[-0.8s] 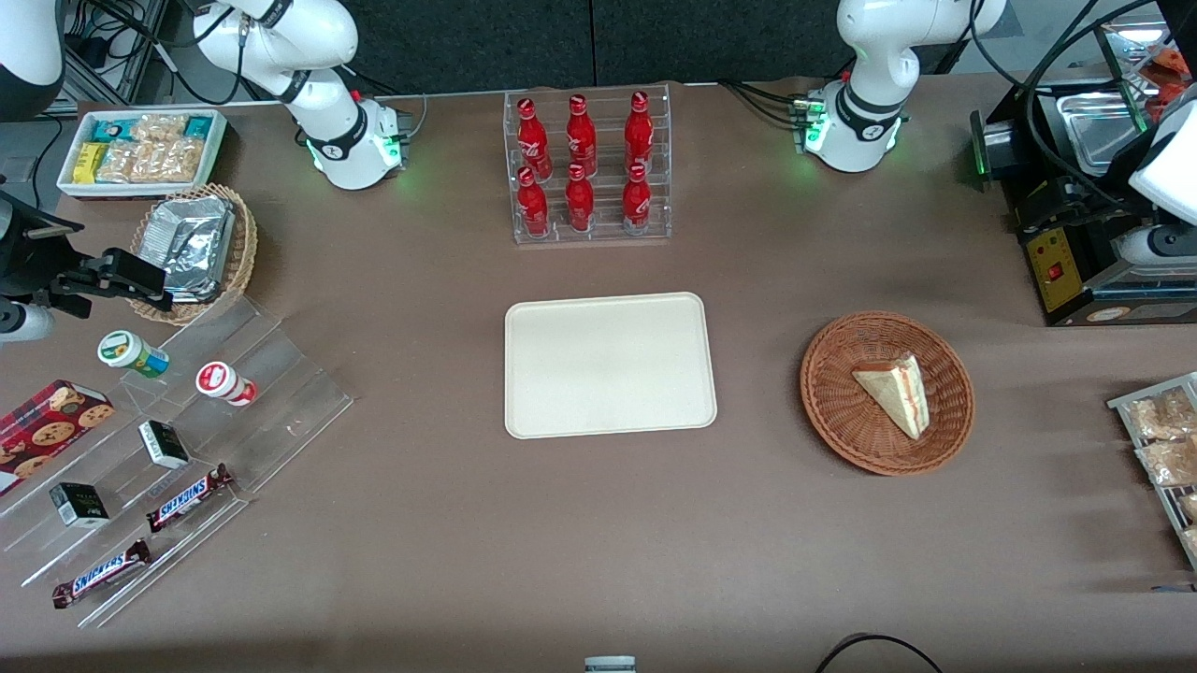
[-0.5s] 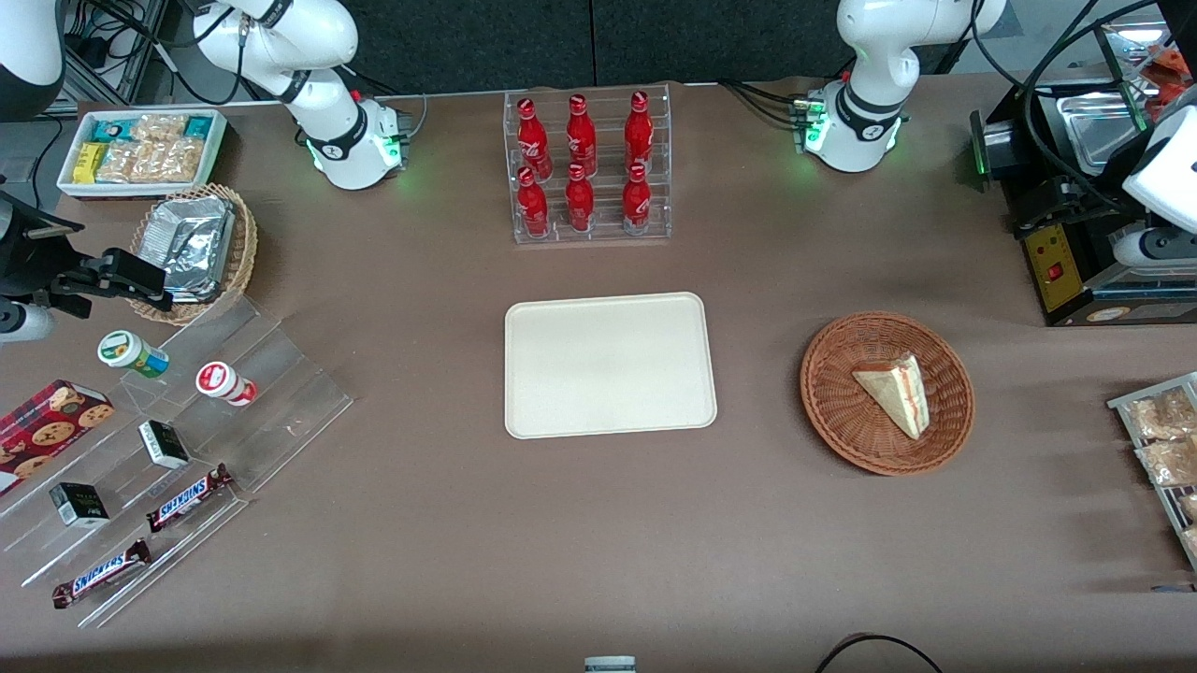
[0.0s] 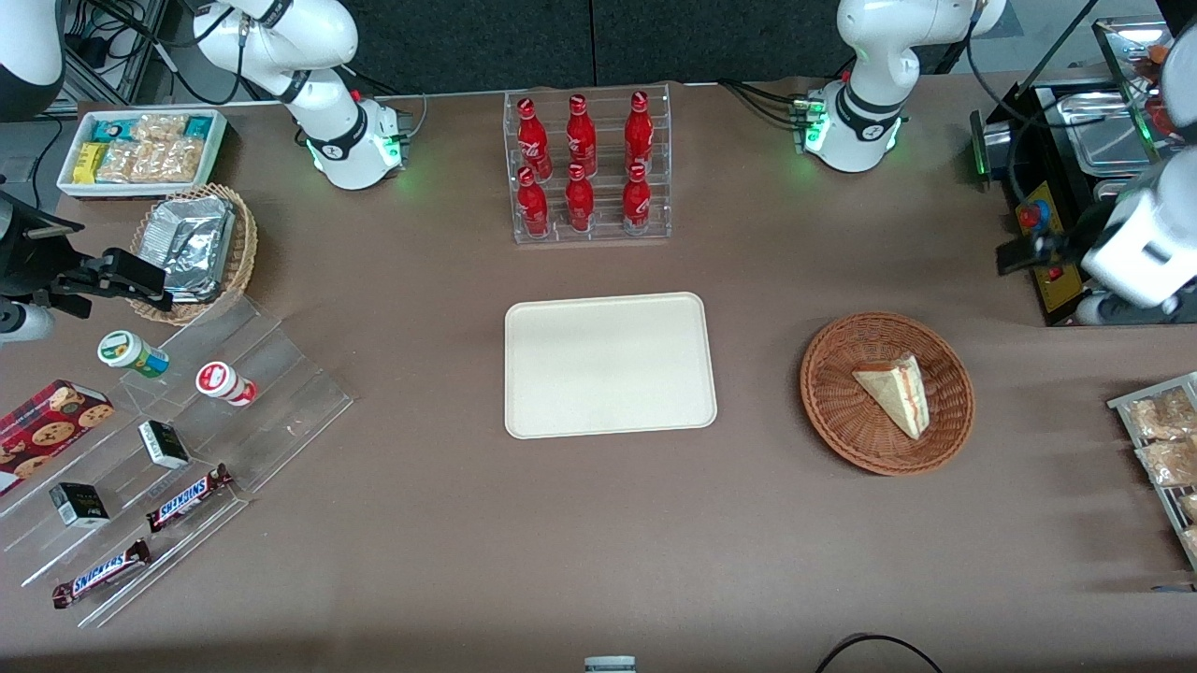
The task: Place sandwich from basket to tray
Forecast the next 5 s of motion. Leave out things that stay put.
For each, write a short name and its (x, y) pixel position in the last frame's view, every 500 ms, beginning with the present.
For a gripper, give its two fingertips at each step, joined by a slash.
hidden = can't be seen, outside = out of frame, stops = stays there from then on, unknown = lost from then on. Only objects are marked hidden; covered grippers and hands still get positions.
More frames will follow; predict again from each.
triangular sandwich: (898, 393) (898, 393) (898, 393) (898, 393) (898, 393) (899, 394) (898, 395) (868, 378) (751, 374) (640, 372) (616, 364)
gripper: (1003, 269)/(1078, 263) (923, 347)/(981, 327) (891, 366)/(936, 338) (886, 370)/(928, 342) (879, 382)/(919, 355) (885, 384)/(912, 365) (901, 381)/(908, 376) (864, 356)/(872, 352) (746, 340)/(755, 338) (634, 343)/(642, 342) (601, 338)/(608, 338)

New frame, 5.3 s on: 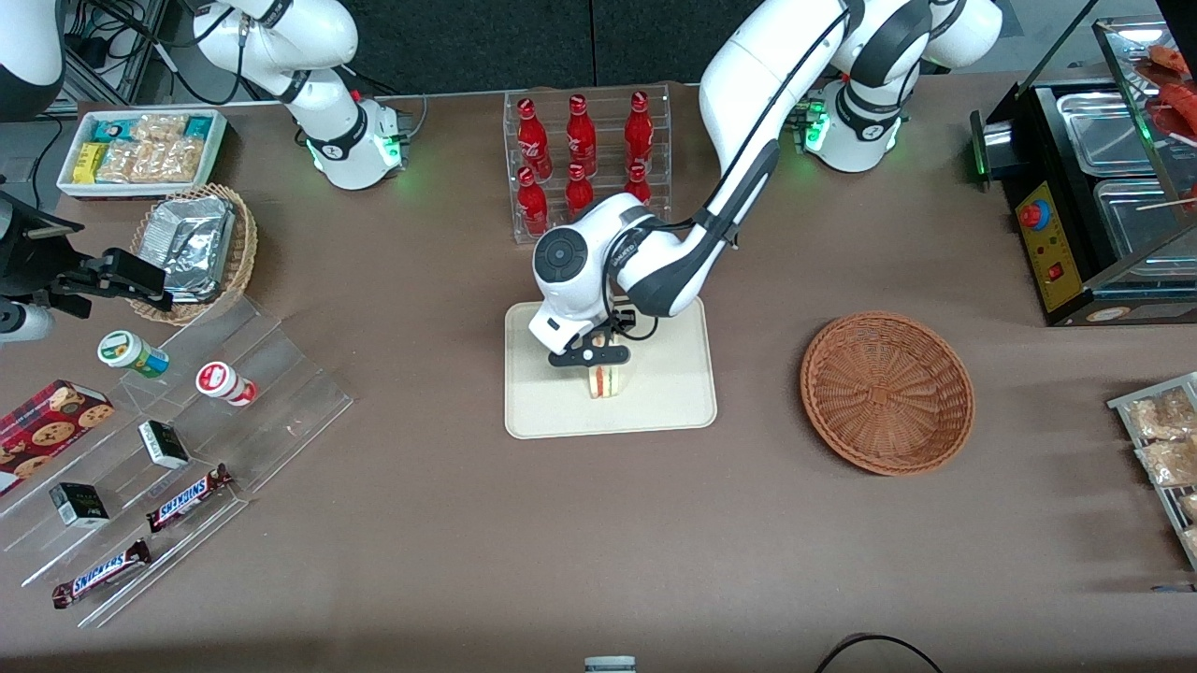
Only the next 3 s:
gripper: (597, 338)/(609, 336) (578, 336)/(624, 331) (621, 330)/(678, 311) (755, 303)/(820, 275) (860, 292)/(932, 272) (971, 258)/(1048, 248) (998, 254)/(1076, 246)

